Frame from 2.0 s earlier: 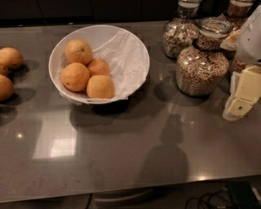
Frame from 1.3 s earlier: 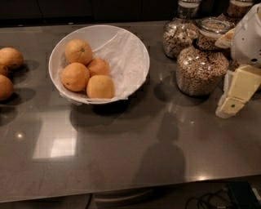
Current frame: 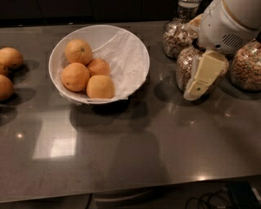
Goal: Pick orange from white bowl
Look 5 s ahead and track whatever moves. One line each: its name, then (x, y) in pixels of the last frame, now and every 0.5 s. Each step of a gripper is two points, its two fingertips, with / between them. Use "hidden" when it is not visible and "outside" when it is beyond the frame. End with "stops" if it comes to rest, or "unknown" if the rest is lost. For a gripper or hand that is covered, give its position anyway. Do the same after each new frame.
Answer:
robot gripper: (189, 98)/(186, 28) (161, 89)/(162, 23) (135, 73)/(138, 11) (127, 73)/(132, 11) (107, 73)/(114, 14) (107, 75)/(115, 15) (108, 80)/(117, 19) (110, 91)/(122, 34) (113, 100)/(125, 47) (111, 91)/(120, 48) (109, 90)/(118, 47)

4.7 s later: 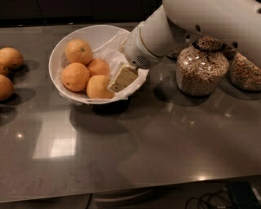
robot gripper: (111, 90)/(120, 49) (108, 91)/(117, 46) (103, 87)/(110, 49) (99, 83)/(103, 57) (98, 87)/(101, 63) (96, 94)/(101, 66) (95, 97)/(102, 70) stops

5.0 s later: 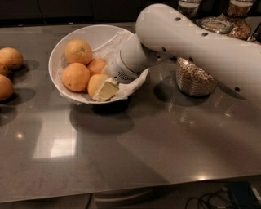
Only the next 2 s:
yellowish orange: (102, 87) (101, 87) (100, 86) (99, 82) (97, 73)
orange with dark spot: (76, 77) (76, 77) (76, 77) (79, 80) (91, 89)
orange with green stem: (79, 52) (79, 52) (79, 53) (78, 56) (76, 65)
robot gripper: (96, 98)/(102, 71) (95, 98)/(102, 72) (94, 97)/(101, 71) (93, 94)/(100, 66) (92, 87)/(98, 57)

